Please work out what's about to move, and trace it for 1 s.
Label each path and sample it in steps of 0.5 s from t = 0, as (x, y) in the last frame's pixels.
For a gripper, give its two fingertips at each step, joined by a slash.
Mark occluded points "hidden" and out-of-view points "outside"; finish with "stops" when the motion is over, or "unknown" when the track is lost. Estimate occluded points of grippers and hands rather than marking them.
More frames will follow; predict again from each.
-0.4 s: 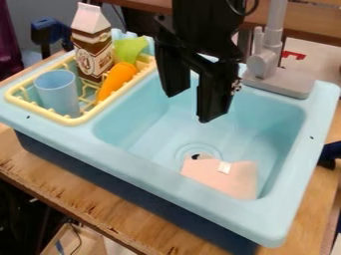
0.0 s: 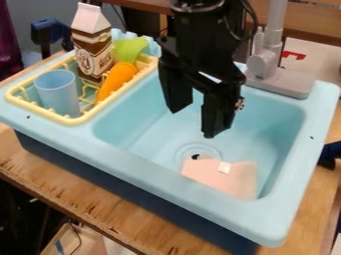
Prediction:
black robot gripper: (180, 109)/(213, 135) (203, 141)/(238, 167) (205, 168)/(241, 194)

